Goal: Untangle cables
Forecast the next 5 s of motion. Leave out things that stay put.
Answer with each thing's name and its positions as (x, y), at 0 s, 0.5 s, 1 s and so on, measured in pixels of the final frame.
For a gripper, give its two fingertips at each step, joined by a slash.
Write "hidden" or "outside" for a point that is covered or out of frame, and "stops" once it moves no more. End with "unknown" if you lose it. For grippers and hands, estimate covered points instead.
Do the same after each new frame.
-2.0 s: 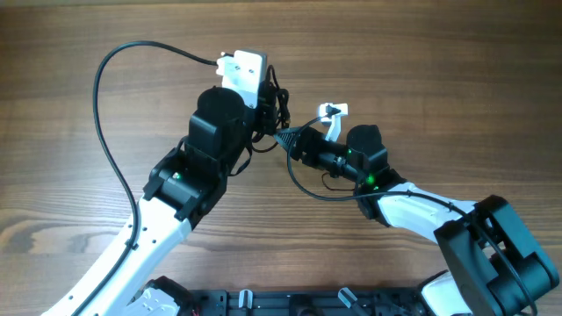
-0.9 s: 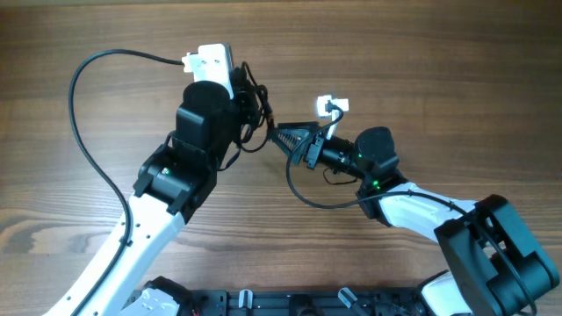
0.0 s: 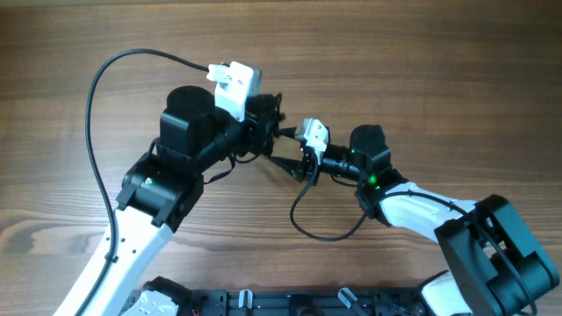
black cable: (263, 126) (271, 125) (277, 125) (277, 123) (275, 121) (273, 126) (270, 137) (268, 147) (259, 128) (257, 115) (269, 114)
black cable: (263, 123) (270, 123) (275, 122) (275, 121) (274, 120) (270, 126) (268, 137) (266, 147) (257, 127) (254, 114) (266, 113)
black cable: (261, 129) (268, 127) (274, 127) (275, 126) (273, 124) (267, 129) (263, 141) (262, 152) (252, 133) (251, 121) (262, 121)
robot's left gripper: (275, 98)/(275, 98) (282, 100)/(283, 100) (281, 103)/(281, 103) (281, 103)/(281, 103) (250, 107)/(273, 116) (212, 108)/(255, 127) (230, 121)/(257, 154) (250, 146)/(252, 148) (240, 131)/(240, 131) (237, 120)/(237, 120) (243, 119)/(244, 119)
robot's right gripper: (270, 158)/(278, 134) (273, 158)/(283, 136) (291, 125)/(292, 124) (292, 124)/(292, 124) (291, 119)/(291, 118) (283, 128)/(283, 127) (289, 145)/(289, 144) (290, 146)/(290, 145) (287, 159)/(291, 128) (293, 120)/(308, 120) (297, 111)/(310, 114)

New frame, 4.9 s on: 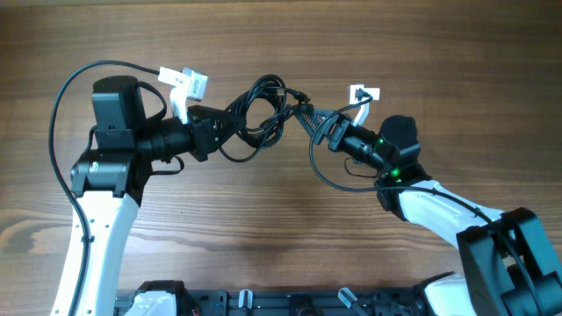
black cable: (266, 112) (278, 118) (283, 122) (268, 112) (250, 117) (254, 123) (257, 126) (261, 123) (265, 121) (278, 107) (267, 106)
black cable: (263, 111) (275, 118) (277, 121) (254, 110) (242, 110) (245, 115) (248, 118) (253, 114) (257, 107) (274, 88) (256, 78)
black cable: (259, 119) (271, 126) (273, 128) (251, 117) (239, 117) (242, 121) (245, 123) (250, 119) (256, 111) (273, 94) (258, 86)
robot's left gripper: (243, 119)/(243, 119) (255, 124)/(255, 124) (267, 127)/(268, 127) (241, 113)/(241, 113) (227, 111)/(228, 111) (243, 122)/(243, 122) (246, 116)/(246, 117) (253, 112)/(253, 112) (259, 101)/(259, 101) (275, 83)/(275, 83) (236, 61)/(237, 61)
robot's right gripper: (296, 112)/(310, 115) (298, 108)/(312, 113) (308, 117)/(329, 132) (327, 115)/(351, 134) (296, 136)/(315, 140) (295, 121)/(298, 126) (280, 99)/(295, 122) (274, 98)/(296, 118) (280, 106)/(305, 128) (289, 111)/(316, 133) (292, 119)/(320, 140)

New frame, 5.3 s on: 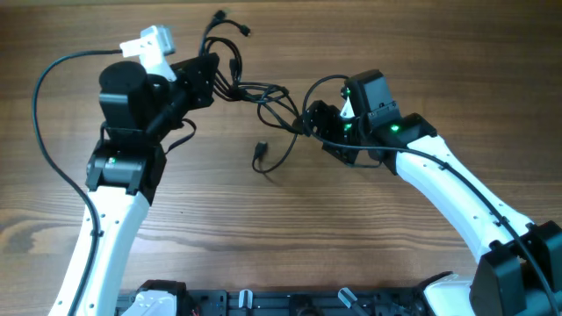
black cable: (256, 107) (246, 97) (253, 107) (270, 116) (278, 118) (271, 114) (264, 109) (265, 112) (266, 116) (268, 121) (275, 121)
black cable: (239, 74) (226, 74) (232, 82) (254, 90) (266, 96) (262, 99) (257, 102) (258, 106) (258, 111) (260, 115) (258, 110)
black cable: (244, 83) (232, 80) (238, 89) (259, 97) (270, 103) (266, 106) (261, 110) (262, 114) (263, 118) (265, 123) (267, 120)
robot's left gripper: (212, 56)/(213, 56) (199, 62)/(200, 62) (221, 77)/(221, 77) (256, 88)/(256, 88) (258, 90)/(259, 91) (203, 78)/(227, 82) (204, 91)/(231, 96) (213, 104)/(233, 114) (238, 110)/(253, 122) (250, 111)/(250, 111) (245, 105)/(245, 105)
robot's right gripper: (295, 124)/(323, 145) (285, 115)/(315, 132) (264, 107)/(284, 111) (261, 100)/(279, 120) (274, 106)/(275, 108) (287, 98)/(288, 99) (266, 100)/(266, 99) (263, 113)/(263, 112) (263, 116)/(263, 115) (264, 121)/(265, 117) (266, 119)/(290, 124)

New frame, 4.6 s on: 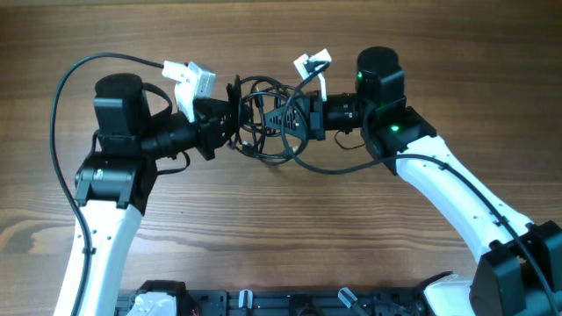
black cable: (268, 122) (277, 121) (277, 121) (287, 129) (303, 143) (319, 157) (328, 165) (328, 165) (322, 163) (296, 153) (265, 137)
black cable: (260, 116) (257, 108) (246, 107) (252, 117) (273, 136) (288, 142) (297, 146) (298, 146) (294, 145) (277, 139) (254, 134)
black cable: (265, 125) (267, 119) (271, 125) (282, 137) (300, 154) (326, 171) (342, 181) (342, 181) (338, 180) (318, 176) (291, 169)
robot's left gripper: (249, 109)/(250, 110) (243, 103)/(244, 104) (222, 100)/(223, 100) (171, 107)/(187, 99) (158, 123)/(199, 103) (159, 124)/(199, 104) (161, 124)/(202, 105) (164, 127)/(204, 107) (166, 128)/(205, 109) (166, 128)/(205, 109) (202, 118)/(240, 115)
robot's right gripper: (264, 121)/(267, 118) (268, 119)/(293, 126) (279, 126)/(311, 138) (292, 121)/(325, 135) (272, 118)/(300, 120) (308, 158)/(342, 180) (293, 139)/(326, 153) (315, 137)/(354, 142) (308, 155)/(330, 153) (309, 156)/(309, 156) (263, 100)/(263, 100)

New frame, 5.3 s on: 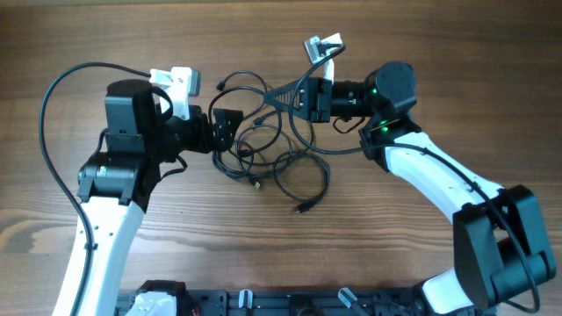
black cable: (254, 132) (261, 81) (255, 56) (253, 57) (262, 61) (261, 61) (256, 59) (251, 57) (298, 45) (358, 30) (426, 46)
black cable: (249, 134) (256, 129) (255, 133) (253, 139) (252, 139) (251, 138) (248, 137) (246, 136) (244, 124) (244, 109) (241, 101)
black cable: (280, 168) (287, 159) (290, 162) (288, 168) (285, 168) (285, 168) (284, 168) (283, 168) (275, 159) (265, 148) (259, 144)
robot's left gripper: (201, 109)/(241, 115) (218, 113)/(253, 125) (233, 115)/(266, 130) (235, 127)/(267, 140) (236, 136)/(266, 152) (241, 141)/(262, 151) (252, 139)/(252, 139) (245, 137)/(245, 137) (199, 78)/(199, 78) (218, 64)/(218, 64) (297, 66)/(297, 66)
robot's right gripper: (266, 98)/(266, 98) (301, 23)/(301, 23) outside outside outside outside outside outside outside outside (560, 27)/(560, 27)

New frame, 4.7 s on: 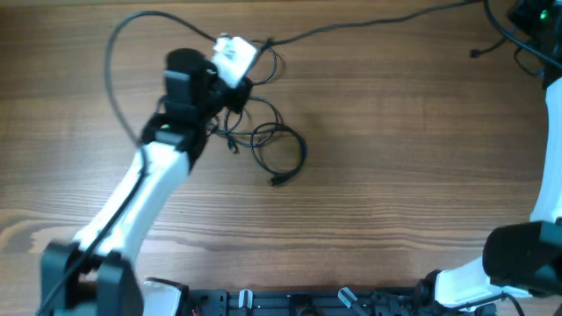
black cable: (382, 25) (455, 60) (468, 74) (459, 87) stops
robot's left gripper: (249, 60)/(249, 61) (325, 75)/(325, 75) (330, 99)/(331, 102) (326, 99)/(328, 101) (290, 69)/(324, 91) (173, 117)/(216, 112) (156, 135)/(198, 124) stops
robot's right gripper: outside outside outside outside (556, 2)/outside (373, 29)/(415, 15) (292, 95)/(326, 77) (288, 102)/(323, 85) (295, 141)/(327, 126) (288, 157)/(314, 141) (280, 158)/(302, 144)

